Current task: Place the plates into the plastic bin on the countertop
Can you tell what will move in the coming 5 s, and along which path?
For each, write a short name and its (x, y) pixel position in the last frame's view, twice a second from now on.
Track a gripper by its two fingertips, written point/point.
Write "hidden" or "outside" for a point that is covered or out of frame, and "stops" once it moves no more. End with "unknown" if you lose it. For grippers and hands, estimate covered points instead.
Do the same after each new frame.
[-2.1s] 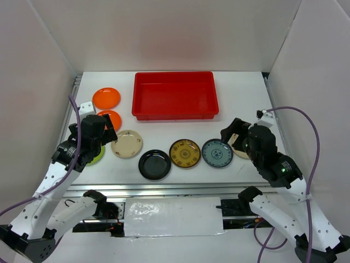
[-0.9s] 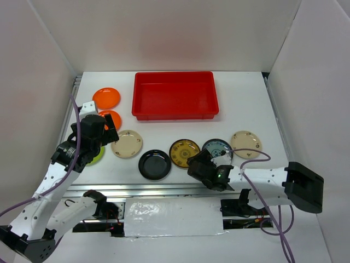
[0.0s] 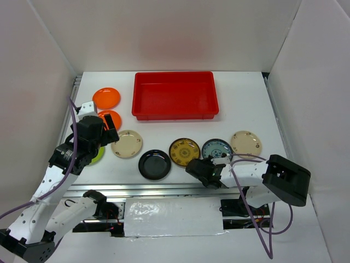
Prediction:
yellow patterned plate: (184, 152) (183, 139) (178, 82) (177, 98) (179, 99) (179, 99) (179, 99) (179, 99) hidden hidden hidden
black plate: (155, 165) (155, 165) (155, 165) (155, 165) (155, 165) (159, 163) (164, 142) (171, 99) (177, 97) stops
robot's left gripper: (94, 135)/(114, 130) (95, 136)/(115, 131) (98, 135)/(118, 131) (116, 147)/(134, 142) (125, 165)/(141, 159) (141, 164)/(144, 163) (148, 155)/(149, 155) (158, 90)/(159, 90) (164, 94)/(164, 94) (159, 98)/(172, 93) (143, 97)/(161, 92)
robot's right gripper: (194, 162)/(194, 162) (195, 149)/(195, 149) (189, 86)/(189, 86) (189, 98)/(189, 99) (179, 89)/(193, 96) (176, 101)/(190, 102) (189, 119)/(202, 123) (213, 110)/(225, 118) (210, 127)/(221, 134) (218, 138)/(231, 150) (224, 156)/(234, 171)

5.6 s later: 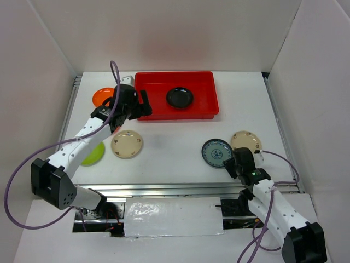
blue patterned plate: (217, 153) (205, 148) (182, 86) (181, 86) (180, 94) (180, 96) (179, 97) (179, 97) (179, 97) (179, 97) hidden
cream floral plate: (127, 144) (127, 144) (127, 144) (127, 144) (127, 144) (127, 144) (130, 145) (140, 139) (159, 106) (178, 89) (179, 95)
robot's left gripper: (133, 113)/(151, 109) (124, 116)/(141, 111) (114, 138)/(129, 129) (114, 151)/(129, 143) (114, 157)/(129, 147) (111, 165)/(125, 154) (117, 157)/(123, 151) (122, 151)/(122, 151) (150, 96)/(150, 96) (165, 87)/(165, 87) (153, 96)/(168, 92)
robot's right gripper: (224, 162)/(227, 167) (218, 159)/(218, 159) (196, 91)/(196, 91) (194, 88)/(194, 88) (186, 87)/(195, 94) (194, 81)/(208, 89) (192, 101)/(206, 105) (200, 98)/(214, 103) (228, 99)/(240, 110) (244, 111)/(253, 126) (256, 122)/(264, 140)

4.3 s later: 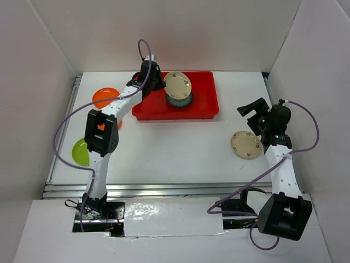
cream floral plate: (177, 85) (179, 95) (179, 95) (179, 95) (179, 95) (179, 95) (179, 95) (179, 95) hidden hidden hidden
cream floral plate: (246, 145) (246, 145) (246, 145) (246, 144) (242, 140) (218, 93) (188, 82) (180, 94) stops
robot's left gripper: (164, 84)/(164, 84) (159, 94)/(172, 90) (140, 99)/(157, 94) (135, 117)/(152, 114) (131, 116)/(148, 112) (101, 123)/(114, 110) (85, 138)/(96, 122) (79, 145)/(90, 129) (84, 161)/(92, 144) (92, 168)/(95, 151) (92, 163)/(92, 154)
robot's right gripper: (239, 108)/(249, 122) (250, 116)/(260, 131) (255, 140)/(261, 158) (246, 147)/(249, 162) (247, 152)/(247, 152) (233, 104)/(233, 104) (197, 84)/(197, 84) (189, 98)/(195, 103) (188, 73)/(202, 80) (184, 110)/(194, 115) (190, 104)/(197, 109)

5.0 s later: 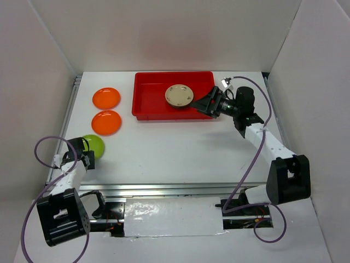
green plate: (89, 148) (91, 150) (114, 89) (170, 85) (177, 93) stops
orange plate: (107, 123) (107, 123) (107, 123) (107, 123) (107, 123) (107, 123) (107, 122) (109, 117) (124, 78) (178, 93) (184, 98)
robot's left gripper: (92, 163)/(92, 156) (87, 161)/(87, 160) (98, 102)/(99, 102) (160, 90)/(161, 89) (156, 92)/(168, 87) (82, 107)/(92, 92) (92, 137)/(100, 123) (96, 131)/(97, 130) (106, 90)/(106, 90) (167, 92)/(167, 91) (159, 90)/(169, 85)
robot's right gripper: (191, 104)/(197, 109) (194, 103)/(200, 109) (201, 100)/(208, 108) (214, 97)/(223, 107) (215, 101)/(224, 111) (204, 105)/(214, 114) (201, 107)/(211, 116) (201, 107)/(211, 115) (202, 106)/(212, 115) (221, 98)/(231, 109) (221, 102)/(230, 113)

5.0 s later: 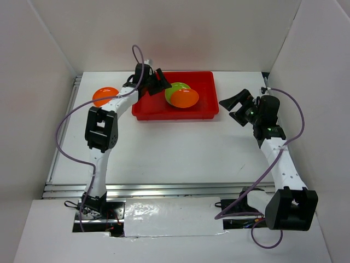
orange plate: (107, 98) (107, 98) (107, 98) (107, 98) (103, 102) (138, 81) (181, 93) (185, 85) (180, 93) stops
robot's left gripper: (160, 90)/(170, 86) (118, 77)/(130, 66) (94, 111)/(101, 99) (97, 109)/(100, 103) (95, 107)/(95, 107) (134, 73)/(134, 73) (170, 93)/(170, 93) (172, 87)/(172, 87) (167, 91)/(171, 89) (154, 93)/(165, 85) (118, 90)/(135, 82)
robot's right gripper: (221, 102)/(230, 113) (213, 104)/(223, 114) (201, 108)/(211, 117) (200, 108)/(210, 117) (200, 108)/(210, 117) (209, 100)/(220, 110) (216, 102)/(226, 112) (216, 103)/(226, 113) (216, 103)/(225, 113) (215, 104)/(225, 114) (203, 100)/(218, 107)

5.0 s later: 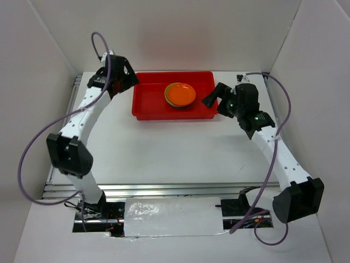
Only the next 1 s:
robot's left gripper: (118, 90)/(135, 82) (99, 121)/(119, 114) (69, 148)/(89, 137)
robot's right gripper: (203, 100)/(218, 107) (222, 111)/(243, 115) (246, 133)/(267, 137)

